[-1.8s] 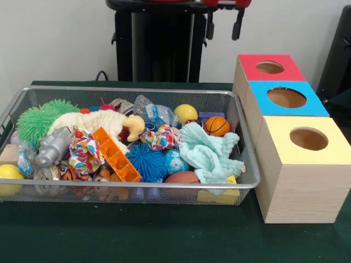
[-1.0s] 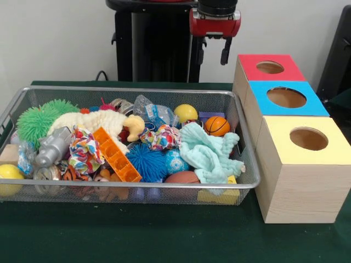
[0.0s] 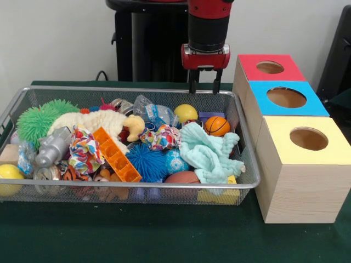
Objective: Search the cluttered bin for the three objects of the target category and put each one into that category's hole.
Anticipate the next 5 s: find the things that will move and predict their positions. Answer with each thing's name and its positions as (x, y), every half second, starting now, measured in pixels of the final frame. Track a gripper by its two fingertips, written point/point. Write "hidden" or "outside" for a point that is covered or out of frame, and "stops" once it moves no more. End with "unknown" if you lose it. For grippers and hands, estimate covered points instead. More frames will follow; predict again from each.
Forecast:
crushed clear plastic bottle: (155, 113) (155, 113) (155, 113) (155, 113) (155, 113) (155, 113) (151, 113) (147, 113) (150, 115) (162, 114) (164, 116)
gripper: (210, 93)/(194, 94) (204, 96)/(187, 97) (196, 103)/(179, 103) (194, 108)/(177, 108) (195, 107)/(177, 107) (194, 109)/(176, 110) (189, 109)/(171, 110) (167, 114)/(148, 114) (159, 122)/(140, 121) (176, 122)/(157, 122) (193, 123)/(174, 123)

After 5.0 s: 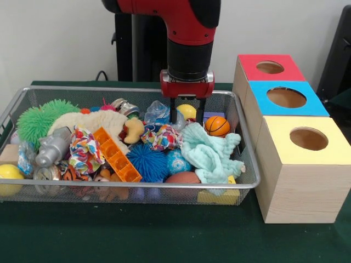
gripper: (193, 123)/(174, 123) (194, 122)/(175, 122) (192, 119)/(173, 119) (189, 115)/(169, 115) (176, 127)/(155, 127) (166, 138)/(143, 137) (168, 133)/(146, 132) (175, 122)/(155, 121) (176, 121)/(156, 121) (171, 125)/(152, 124) (171, 125)/(152, 125)

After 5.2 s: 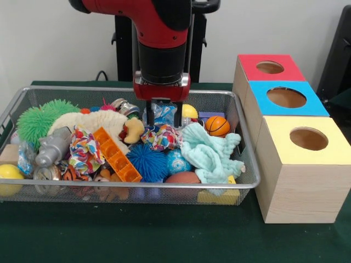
crumpled multicolored paper: (162, 138) (161, 142) (161, 142) (163, 143) (175, 143) (180, 135) (158, 140) stops
gripper: (171, 126)/(152, 126) (169, 138)/(150, 137) (170, 138)/(150, 138) (172, 138)/(152, 138) (195, 137)/(175, 137) (191, 135)/(191, 135) (190, 133)/(190, 133) (190, 125)/(190, 125) (195, 114)/(195, 114) (184, 115)/(184, 115) (159, 121)/(159, 121)

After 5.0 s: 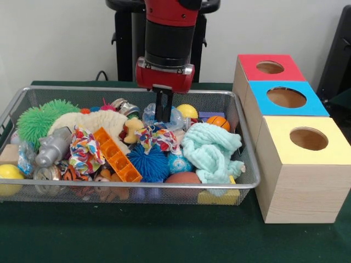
gripper: (159, 121)/(159, 121) (156, 126)/(156, 126) (160, 128)/(160, 128) (163, 129)/(163, 129) (175, 132)/(154, 129) (175, 132)/(154, 129) (174, 134)/(154, 131) (171, 142)/(150, 139) (170, 144)/(147, 141) (166, 143)/(144, 140) (167, 139)/(146, 137)

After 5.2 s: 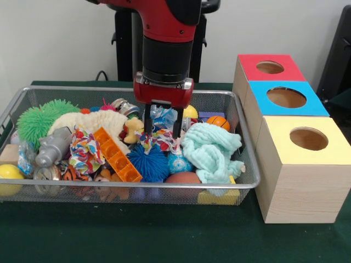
gripper: (169, 137)/(148, 134) (176, 131)/(156, 129) (176, 131)/(157, 129) (176, 132)/(156, 130) (176, 134)/(156, 132) (174, 140)/(154, 138) (170, 148)/(148, 146) (171, 147)/(150, 144) (176, 145)/(155, 142) (167, 144)/(147, 141) (157, 137)/(136, 133)

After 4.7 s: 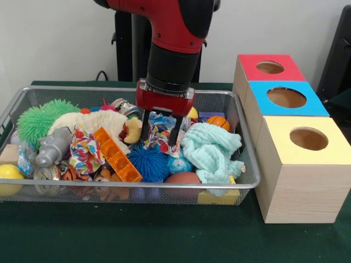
crumpled multicolored paper: (162, 141) (161, 140) (161, 140) (161, 140) (161, 140) (163, 145) (166, 144) (167, 143) (167, 144) (168, 146) (170, 146)
gripper: (164, 144)/(144, 140) (156, 134)/(135, 130) (159, 123)/(139, 119) (160, 119)/(141, 115) (158, 123)/(139, 120) (160, 139)/(140, 136) (173, 143)/(153, 141) (173, 145)/(154, 143) (171, 146)/(152, 143) (169, 145)/(157, 144) (166, 145)/(165, 145)

